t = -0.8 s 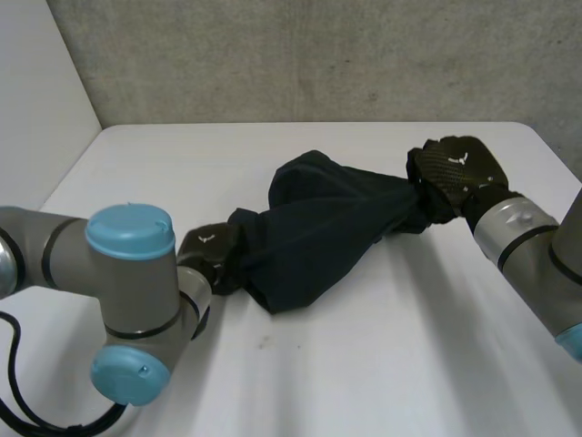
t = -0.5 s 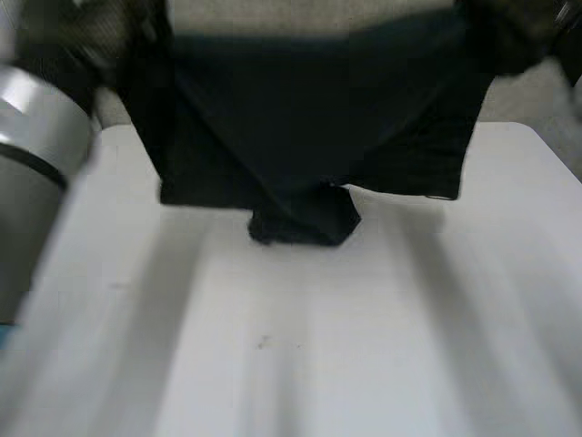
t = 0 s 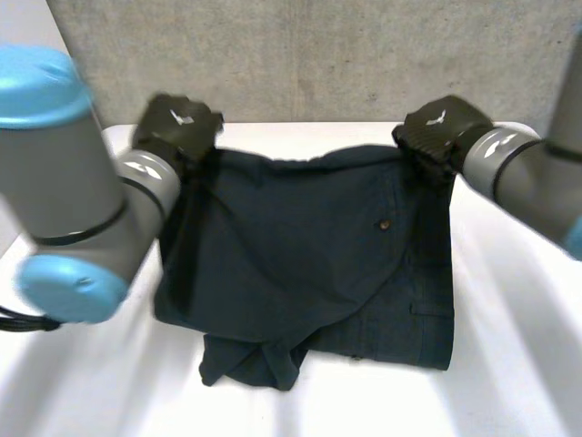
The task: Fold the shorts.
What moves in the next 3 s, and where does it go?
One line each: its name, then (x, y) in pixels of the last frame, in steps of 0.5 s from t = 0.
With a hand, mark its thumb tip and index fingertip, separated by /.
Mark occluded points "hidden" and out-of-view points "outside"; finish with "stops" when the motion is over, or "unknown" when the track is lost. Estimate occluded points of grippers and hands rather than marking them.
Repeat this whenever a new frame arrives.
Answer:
dark shorts: (309, 257) (294, 198) (299, 184) (313, 256) (329, 300) (351, 247) (353, 239)
left robot hand: (216, 151)/(218, 129) (217, 147)/(215, 122) (232, 198)/(224, 178) (217, 280)/(203, 256) (217, 310)/(202, 285) (271, 161)/(271, 139) (287, 141)/(296, 96)
right robot hand: (406, 157)/(398, 138) (392, 155)/(389, 136) (377, 196)/(376, 178) (408, 286)/(412, 264) (433, 332)/(441, 309) (441, 218)/(437, 196) (455, 176)/(443, 128)

